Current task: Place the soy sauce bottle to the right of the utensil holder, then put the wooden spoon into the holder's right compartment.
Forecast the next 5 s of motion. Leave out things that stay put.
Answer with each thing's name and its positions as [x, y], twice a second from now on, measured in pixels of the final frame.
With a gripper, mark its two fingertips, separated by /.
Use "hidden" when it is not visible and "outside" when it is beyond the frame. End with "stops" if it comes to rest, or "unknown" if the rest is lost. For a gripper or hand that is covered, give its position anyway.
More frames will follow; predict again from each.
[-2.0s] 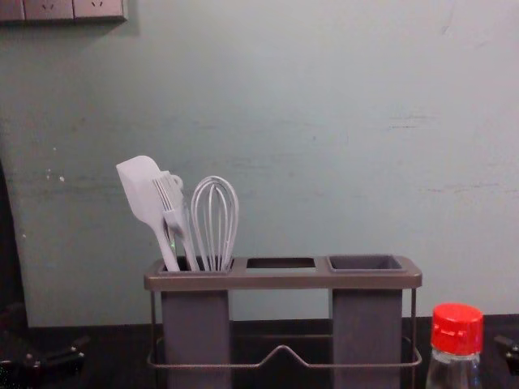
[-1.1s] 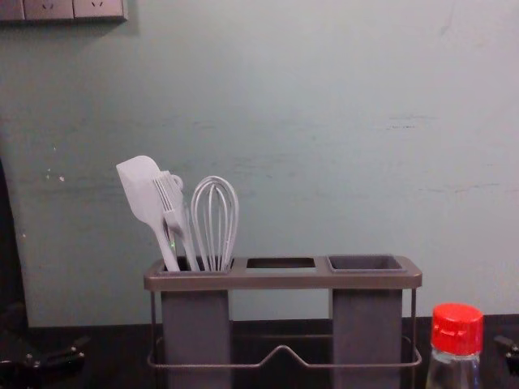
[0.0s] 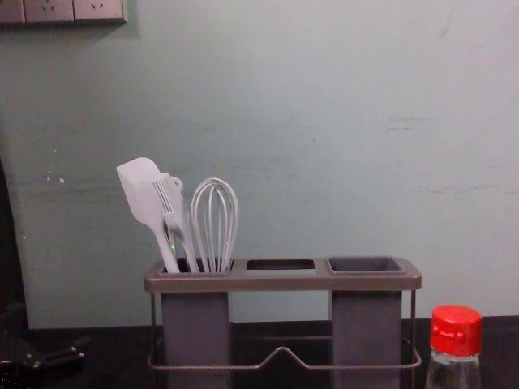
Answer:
soy sauce bottle with red cap: [455, 357] [455, 357] [455, 357] [455, 357] [455, 356] [464, 336] [487, 306] [510, 306] [493, 315] [476, 321] [467, 325]
robot's right gripper: outside [459, 277]/[515, 250] [408, 337]/[465, 303] [394, 345]/[450, 308] [406, 340]/[438, 318] [425, 285]/[447, 272] [452, 213]/[473, 201] [497, 219]/[517, 210] [470, 242]/[490, 236] [450, 252]/[471, 247] [440, 253]/[461, 248]

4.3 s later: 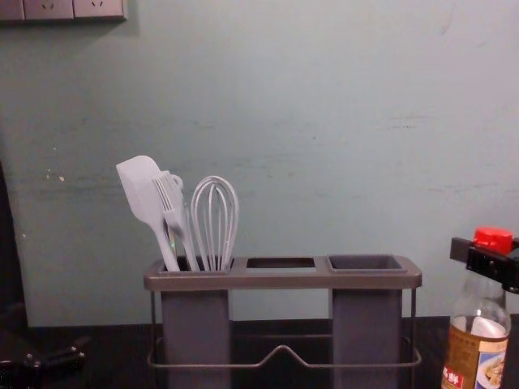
soy sauce bottle with red cap: [479, 319] [470, 323] [461, 327] [453, 331] stops
robot's right gripper: [457, 249]/[478, 244] [443, 251]/[464, 246] [436, 254]/[457, 249] [429, 243]/[469, 234] [438, 218]/[492, 205] [400, 259]/[453, 235] outside/[382, 358] outside outside outside outside

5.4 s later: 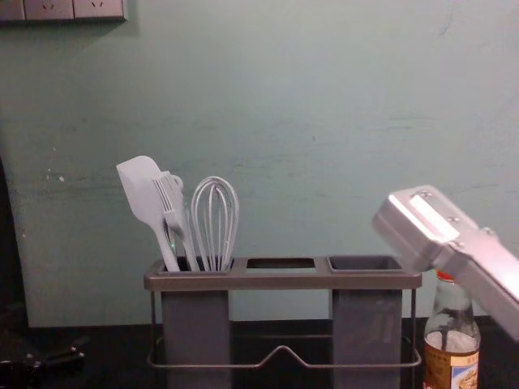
wooden spoon: hidden hidden hidden hidden hidden hidden hidden [418, 344] [436, 327] [448, 315] [431, 276]
robot's right gripper: outside outside outside outside outside outside outside outside/[407, 371] [384, 301]/[443, 262] [385, 302]/[443, 263] [392, 269]/[452, 234]

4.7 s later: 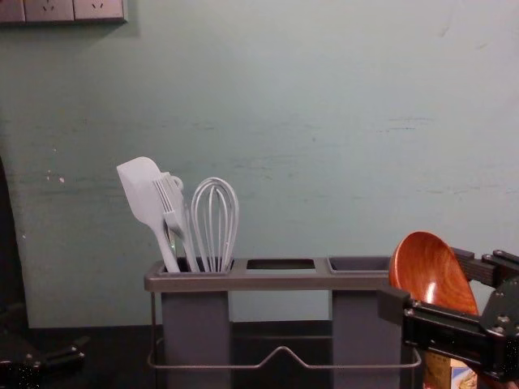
wooden spoon: [448, 314] [420, 251] [392, 187] [365, 123] [344, 128] [328, 143] [335, 181] [340, 207] [342, 231] [343, 251] [343, 269]
robot's right gripper: [385, 302]/[443, 263] [391, 196]/[453, 168] [348, 83]/[406, 62] [294, 66]/[346, 44] [276, 72]/[327, 50] [268, 91]/[320, 68] [275, 129]/[326, 104] [280, 155]/[331, 130] [284, 158]/[335, 132] [289, 157]/[350, 128] [290, 155]/[351, 127]

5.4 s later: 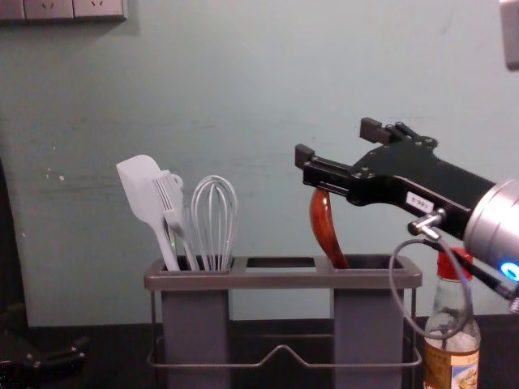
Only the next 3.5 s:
robot's right gripper: [300, 156]/[362, 128] [334, 177]/[397, 149] [376, 208]/[441, 178] [487, 231]/outside outside [487, 250]/outside [482, 305]/outside [483, 303]/outside

